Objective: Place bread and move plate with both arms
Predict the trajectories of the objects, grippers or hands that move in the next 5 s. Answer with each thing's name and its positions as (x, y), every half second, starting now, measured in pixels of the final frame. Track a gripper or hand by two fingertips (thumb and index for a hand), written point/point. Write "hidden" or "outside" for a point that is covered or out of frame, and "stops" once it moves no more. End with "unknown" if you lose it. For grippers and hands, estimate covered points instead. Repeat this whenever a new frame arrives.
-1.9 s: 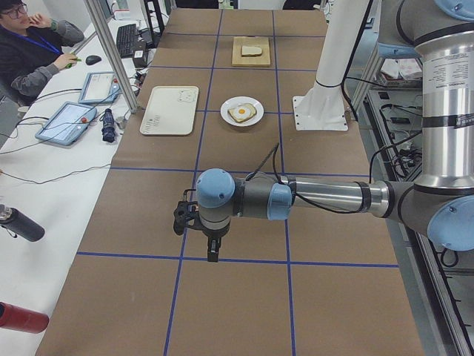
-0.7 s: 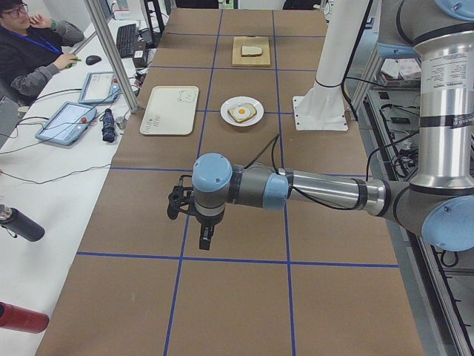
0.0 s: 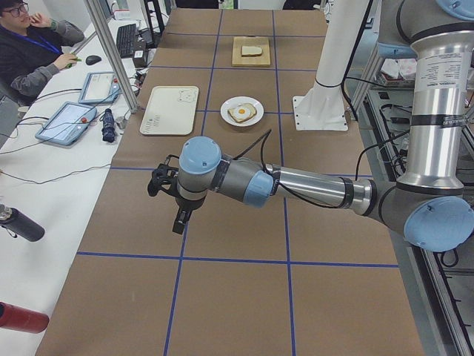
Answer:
plain bread slice: (252, 51) (252, 51) (252, 51) (252, 51) (252, 51) (252, 51) (252, 52) (250, 52) (239, 53) (232, 57) (238, 72)
robot's right gripper: (224, 6)/outside (224, 12)/(221, 7) (236, 34)/(235, 29) (246, 48)/(245, 43) (247, 52)/(247, 47) (248, 52)/(247, 48) (247, 52)/(247, 51) (247, 48)/(247, 48) (241, 43)/(241, 43) (228, 48)/(228, 48) (231, 64)/(231, 64)

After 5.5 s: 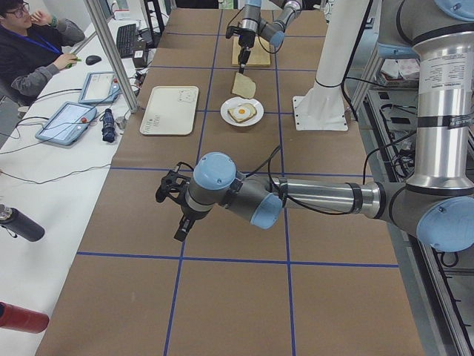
plain bread slice: (244, 86) (249, 91) (254, 96) (251, 100) (248, 103) (244, 107) (239, 110) (239, 110) (239, 110) (239, 110) hidden
hand on the left: (32, 22)/(30, 16) (32, 22)/(30, 16) (32, 22)/(30, 16) (32, 22)/(30, 17) (32, 22)/(30, 17) (32, 19)/(29, 14) (31, 14)/(26, 8) (34, 11)/(28, 6) (36, 7)/(31, 3) (39, 5)/(33, 1) (40, 7)/(35, 2)
robot's left gripper: (180, 234)/(193, 209) (181, 236)/(194, 211) (182, 237)/(194, 212) (183, 238)/(195, 213) (183, 238)/(195, 212) (183, 237)/(195, 212) (182, 236)/(195, 211) (182, 235)/(194, 210) (179, 220)/(190, 196) (188, 177)/(195, 156) (210, 144)/(212, 125)
robot's right gripper: (241, 75)/(241, 75) (247, 83)/(247, 83) (251, 86)/(251, 86) (249, 91)/(249, 91) (245, 95)/(245, 95) (237, 97)/(237, 97) (235, 98)/(232, 97) (225, 86)/(222, 83) (210, 62)/(209, 56) (217, 39)/(215, 32) (233, 22)/(231, 16)

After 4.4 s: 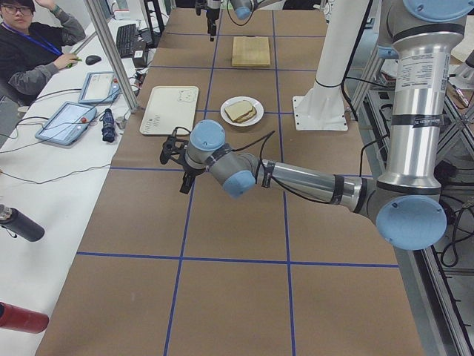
plain bread slice: (239, 110) hidden hidden hidden (239, 110) (240, 109) (240, 107) (241, 105) (242, 102) (234, 94) (211, 94)
white round plate: (241, 111) (241, 111) (241, 111) (241, 111) (241, 111) (242, 110) (242, 109) (243, 107) (243, 104) (236, 97) (212, 96)
bread slice with fried egg: (242, 113) hidden hidden hidden (242, 113) (242, 112) hidden hidden hidden (235, 100) (211, 100)
hand on the left: (39, 4)/(33, 1) (40, 6)/(34, 1) (41, 9)/(36, 2) (42, 8)/(37, 2) (43, 6)/(38, 2) (44, 4)/(39, 1) (44, 5)/(38, 2) (42, 9)/(36, 3) (40, 12)/(35, 5) stops
robot's left gripper: (184, 188)/(192, 166) (204, 150)/(207, 131) (229, 131)/(231, 114) (245, 127)/(247, 113) (248, 127)/(250, 117) (248, 128)/(249, 120) (248, 124)/(249, 121) (250, 118)/(251, 116) (250, 113)/(250, 113) (245, 106)/(245, 105) (226, 97)/(226, 97)
robot's right gripper: (214, 44)/(211, 38) (230, 25)/(228, 19) (236, 14)/(234, 8) stops

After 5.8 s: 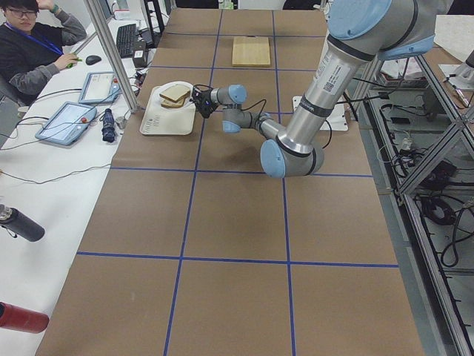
plain bread slice: (175, 93) (169, 99) (169, 101) stops
white round plate: (175, 96) (168, 105) (169, 106) stops
bread slice with fried egg: (173, 101) (168, 106) (169, 109) (171, 111) stops
robot's left gripper: (192, 101)/(191, 100) (185, 105)/(185, 104) (189, 109)/(183, 101) (197, 108)/(189, 93) (206, 116)/(201, 99) (204, 132)/(207, 119) (184, 180)/(194, 166) (198, 237)/(205, 215) (221, 254)/(224, 228) (224, 264)/(224, 237) (224, 265)/(225, 238)

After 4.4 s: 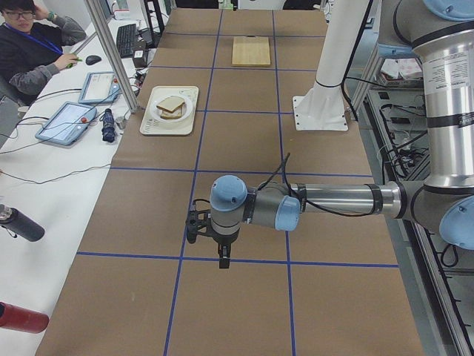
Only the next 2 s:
hand on the right: (76, 56)/(78, 61) (75, 55)/(78, 60) (74, 53)/(78, 59) (73, 52)/(78, 59) (65, 43)/(71, 49)

